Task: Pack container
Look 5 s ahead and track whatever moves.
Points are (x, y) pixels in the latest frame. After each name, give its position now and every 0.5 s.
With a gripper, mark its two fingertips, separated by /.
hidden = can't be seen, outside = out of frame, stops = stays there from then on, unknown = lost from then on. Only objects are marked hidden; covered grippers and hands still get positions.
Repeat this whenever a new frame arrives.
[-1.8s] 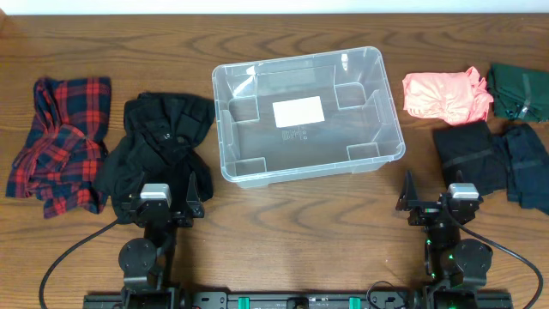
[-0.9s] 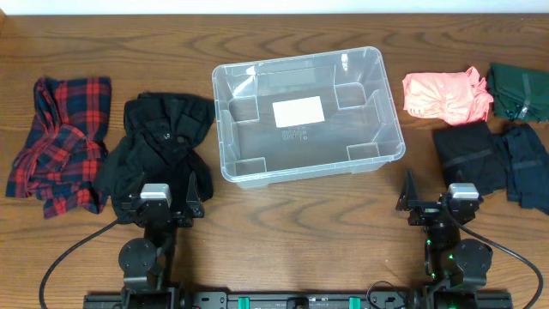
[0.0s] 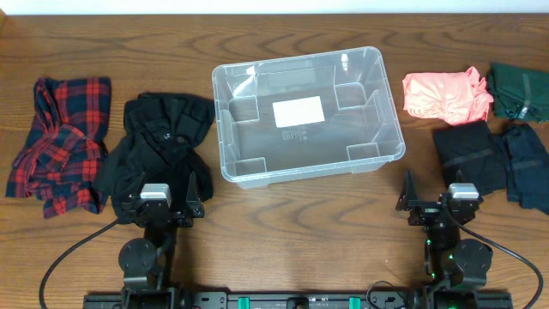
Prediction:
pink folded garment: (447, 96) (447, 96) (447, 96) (447, 96) (447, 96) (446, 96) (442, 94) (437, 92) (435, 60) (399, 34) (345, 58)
right gripper: (408, 171)/(459, 171) (426, 138)/(478, 136) (444, 106)/(498, 101) (439, 107)/(468, 92) (439, 109)/(450, 84) (456, 110)/(469, 87) (456, 108)/(465, 91) (456, 106)/(462, 95) (451, 69)/(455, 60) (416, 38)/(419, 30) (354, 56)/(357, 48)

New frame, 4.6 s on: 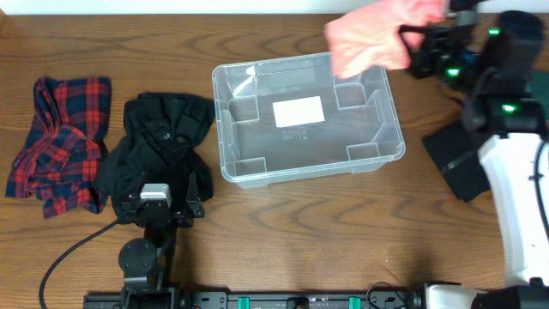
pink folded garment: (382, 33) (335, 64) (289, 96) (273, 111) (276, 112) stops
green taped garment: (521, 93) (521, 93) (521, 93) (521, 93) (521, 93) (521, 93) (521, 93) (521, 93) (521, 92) (519, 90) (533, 91)
right gripper: (401, 36)/(403, 28) (342, 61)/(345, 53) (284, 87)/(287, 78) (263, 104)/(261, 85) (338, 85)/(340, 61) (447, 73)/(455, 51) (534, 101)/(542, 86) (532, 110)/(543, 96) (530, 116)/(542, 105) (526, 112)/(533, 105) outside

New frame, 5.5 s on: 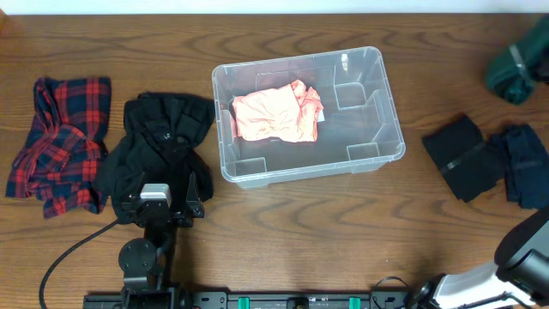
green taped garment: (525, 63) (431, 26) (341, 43) (328, 69) (329, 80) (333, 101) (336, 114) (338, 113) stops
right gripper: (540, 72)/(544, 65) (459, 22)/(461, 14) (348, 38)/(352, 30) (327, 67)/(332, 61) (326, 78)/(331, 71) (333, 103)/(333, 84) (338, 126)/(335, 100) (345, 126)/(340, 100) (343, 112)/(339, 88) (339, 114)/(332, 89) (335, 120)/(328, 96)

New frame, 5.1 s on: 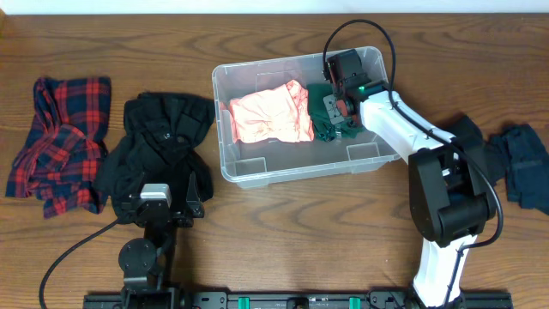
black taped garment: (465, 159) (465, 159) (465, 159) (465, 159) (465, 159) (464, 159) (461, 157) (436, 138) (378, 106) (320, 109) (296, 130)
right gripper: (334, 122)/(327, 98) (336, 105)/(329, 80) (414, 103)/(419, 69) (475, 164)/(463, 134) (482, 191)/(461, 167) (472, 185)/(464, 174) (471, 179)/(467, 171) (454, 151)/(452, 144) (398, 118)/(398, 110) (336, 118)/(335, 110) (308, 135)/(306, 127)

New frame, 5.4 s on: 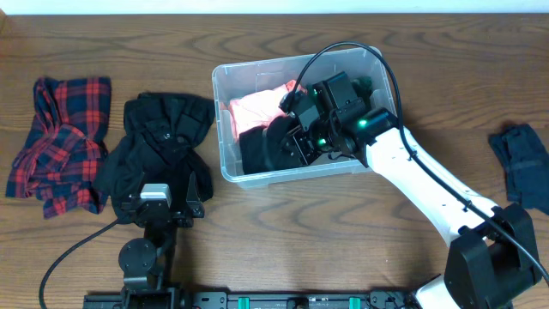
navy taped garment: (526, 167) (526, 167) (526, 167) (526, 167) (526, 167) (526, 167) (526, 167) (526, 167) (527, 156) (528, 140) (489, 102)
right gripper: (287, 149)/(283, 140) (302, 155)/(294, 137) (350, 153)/(346, 130) (449, 139)/(460, 116) outside outside (546, 193)/(542, 180) (547, 187)/(544, 178) outside outside outside

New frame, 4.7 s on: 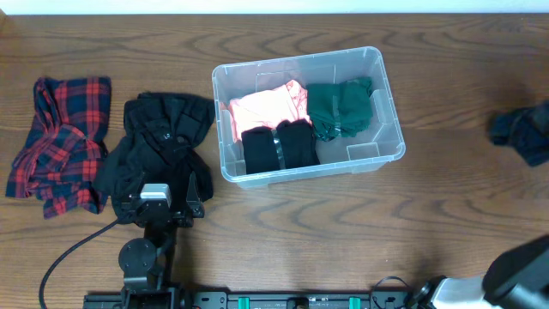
navy taped garment: (528, 133) (463, 82) (373, 101) (350, 120) (346, 134) (345, 140) stops
right gripper: outside (465, 79)/(467, 69) (387, 102)/(388, 93) (360, 117)/(359, 108) (350, 128)/(347, 119) (360, 134)/(354, 113) (357, 135)/(347, 110) (344, 140)/(335, 120) (350, 139)/(341, 117) (361, 136)/(352, 110) (360, 149)/(352, 126)

